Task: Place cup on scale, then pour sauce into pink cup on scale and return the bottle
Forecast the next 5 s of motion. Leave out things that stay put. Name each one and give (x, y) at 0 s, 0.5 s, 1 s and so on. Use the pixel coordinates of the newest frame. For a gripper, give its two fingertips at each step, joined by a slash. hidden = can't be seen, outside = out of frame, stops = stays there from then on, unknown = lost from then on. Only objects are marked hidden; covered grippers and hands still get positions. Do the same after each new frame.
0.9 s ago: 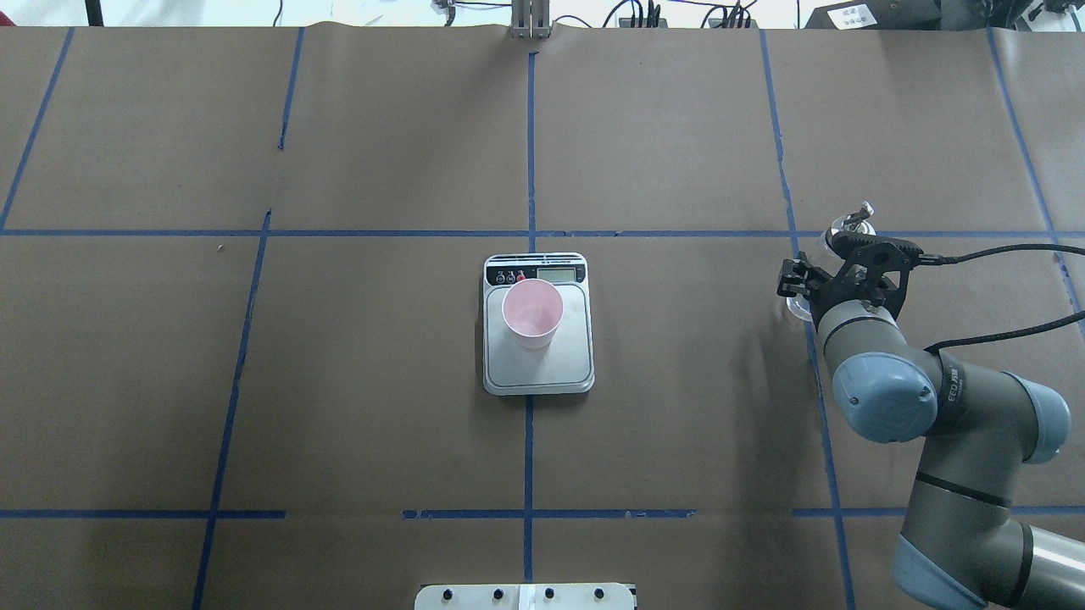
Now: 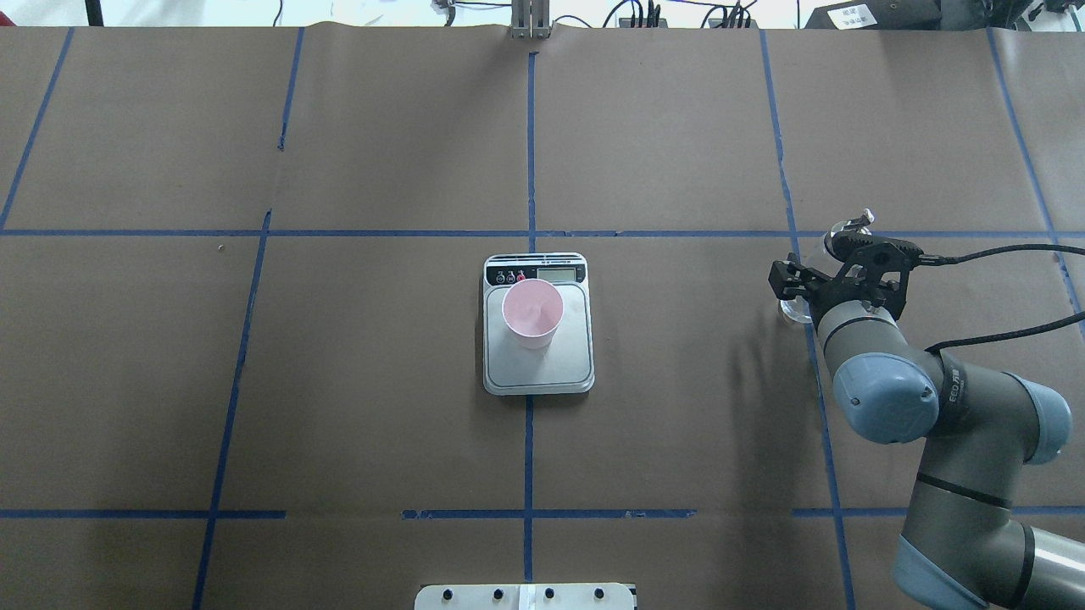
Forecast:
robot's right gripper: (792, 260)/(858, 271) (795, 279)/(861, 290) (809, 320)/(876, 329) (803, 353)/(873, 362) (809, 425)/(887, 434) (828, 421)/(917, 436) (870, 313)/(967, 322) (1000, 199)/outside outside outside outside

